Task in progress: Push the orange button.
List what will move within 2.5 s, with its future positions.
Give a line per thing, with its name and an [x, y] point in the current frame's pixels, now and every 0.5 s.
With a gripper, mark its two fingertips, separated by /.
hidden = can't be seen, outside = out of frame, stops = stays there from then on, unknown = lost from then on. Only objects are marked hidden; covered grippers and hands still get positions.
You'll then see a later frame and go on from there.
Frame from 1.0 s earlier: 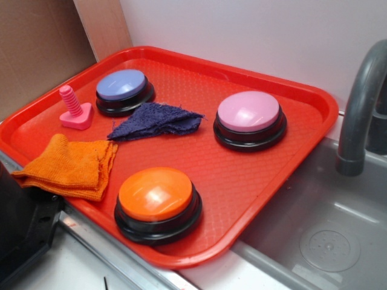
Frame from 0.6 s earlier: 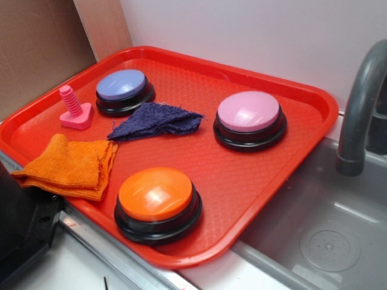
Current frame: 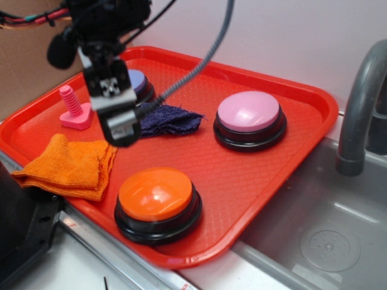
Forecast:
orange button with black base: [158, 205] [158, 205] [158, 205] [158, 205] [149, 206] [126, 209]
black robot gripper: [125, 134]/[126, 126] [143, 183]/[144, 174] [151, 204]/[152, 195] [152, 205]/[153, 196] [158, 203]/[158, 194] [152, 195]/[153, 186]

